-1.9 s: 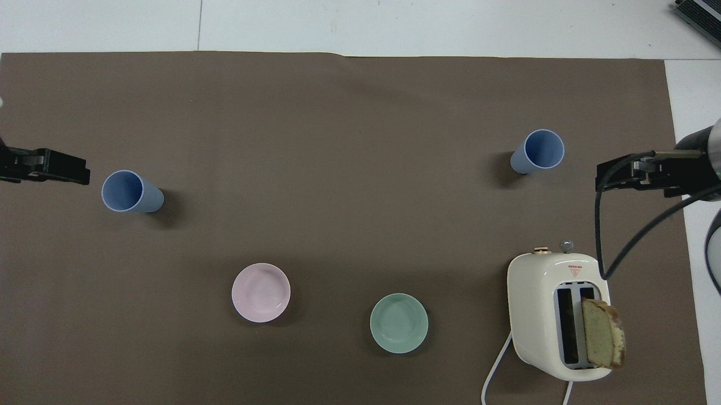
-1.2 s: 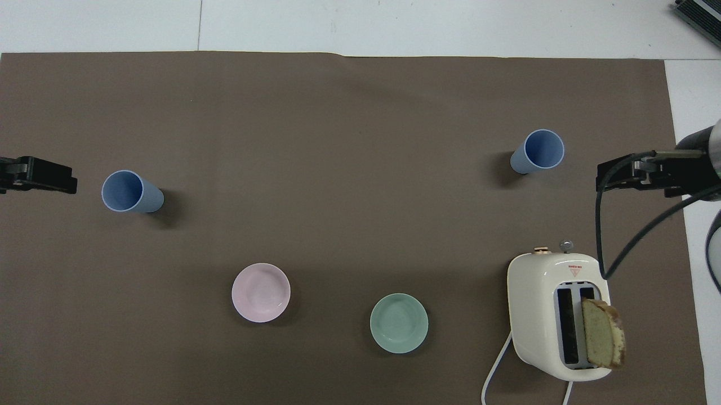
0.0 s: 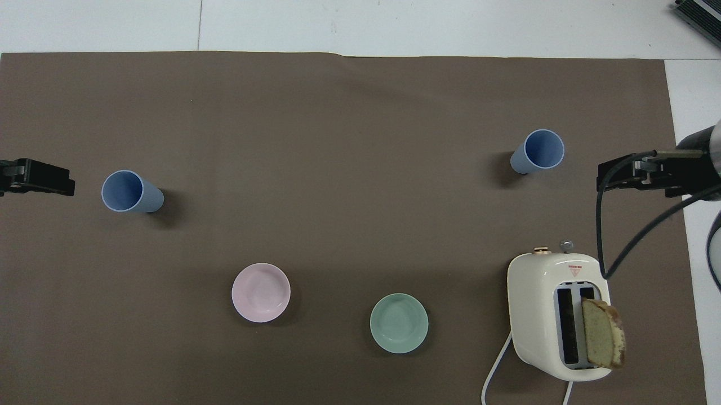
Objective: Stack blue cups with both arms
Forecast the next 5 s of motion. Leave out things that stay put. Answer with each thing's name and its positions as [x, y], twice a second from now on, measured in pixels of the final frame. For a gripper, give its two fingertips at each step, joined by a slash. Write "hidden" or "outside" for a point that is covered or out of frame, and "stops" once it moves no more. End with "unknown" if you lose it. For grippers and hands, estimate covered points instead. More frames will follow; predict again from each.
blue cup: [132, 192] [132, 192] [132, 192] [132, 192] [132, 192] [132, 192] [132, 192] [132, 192] [132, 192] [132, 187] [149, 156]
robot's left gripper: [66, 187]/outside [67, 187]/[1, 188] [73, 187]/[7, 188] [75, 189]/[10, 190] [71, 187]/[9, 191] [68, 168]/[16, 181] [106, 169]/[61, 184] [120, 186]/[78, 199] [124, 194]/[96, 203] [110, 192]/[109, 192] [121, 160]/[119, 161]
robot's right gripper: [665, 190]/[601, 185] [665, 190]/[601, 185] [665, 190]/[601, 185] [665, 190]/[601, 185] [666, 190]/[601, 185] [673, 190]/[608, 184] [673, 190]/[608, 184] [673, 190]/[608, 184] [673, 189]/[608, 183] [672, 179]/[608, 173] [671, 177]/[607, 171]

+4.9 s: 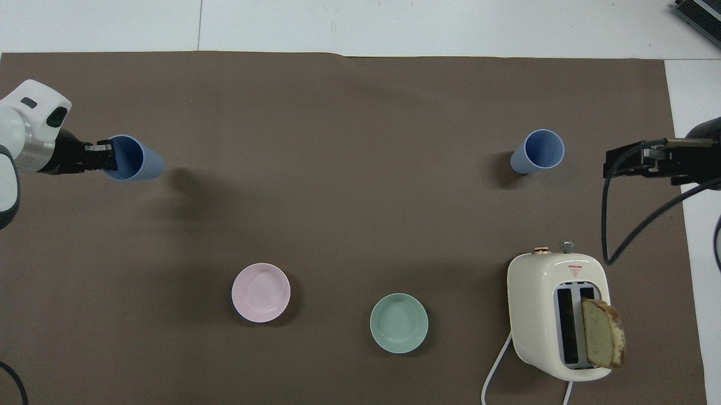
blue cup: [133, 159] [206, 149] [273, 168] [332, 186] [342, 192] stops
blue cup: [537, 152] [537, 152] [537, 152] [537, 152] [537, 152] [537, 152] [537, 152] [537, 152] [539, 152] [542, 145] [524, 146]
robot's left gripper: [110, 164]/[108, 165] [189, 156]/[187, 157] [284, 179]/[283, 180] [316, 192]/[314, 192] [327, 199]/[325, 200] [337, 198]/[321, 204] [299, 165]/[256, 181] [225, 168]/[174, 177] [162, 180]/[105, 181] [121, 181]/[61, 181] [95, 184]/[33, 183]
robot's right gripper: [671, 177]/[608, 171] [671, 177]/[607, 171] [672, 170]/[609, 165] [659, 165]/[598, 160] [617, 139]/[565, 135] [593, 138]/[548, 134] [591, 152]/[549, 148] [587, 154]/[548, 151] [574, 155]/[553, 153] [567, 144]/[565, 143] [552, 141]/[549, 141]

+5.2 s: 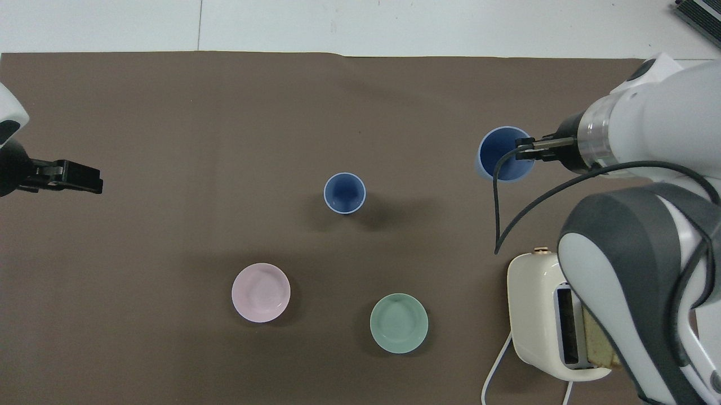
blue cup: [505, 154] [442, 171] [380, 186] [349, 192] [348, 180] [344, 181] [341, 181] [341, 187] [344, 192] stops
robot's left gripper: [95, 185]/[34, 185] [80, 188]/[18, 188] [62, 199]/outside [64, 203]/outside [64, 205]/outside [56, 205]/outside stops
robot's right gripper: [531, 153]/[528, 153] [462, 173]/[460, 173] [401, 189]/[399, 189] [376, 196]/[373, 195] [373, 182]/[371, 182] [368, 183]/[366, 183] [364, 183]/[362, 182] [364, 189]/[362, 189] [367, 196]/[363, 195] [393, 182]/[354, 174] [543, 176]/[485, 166]

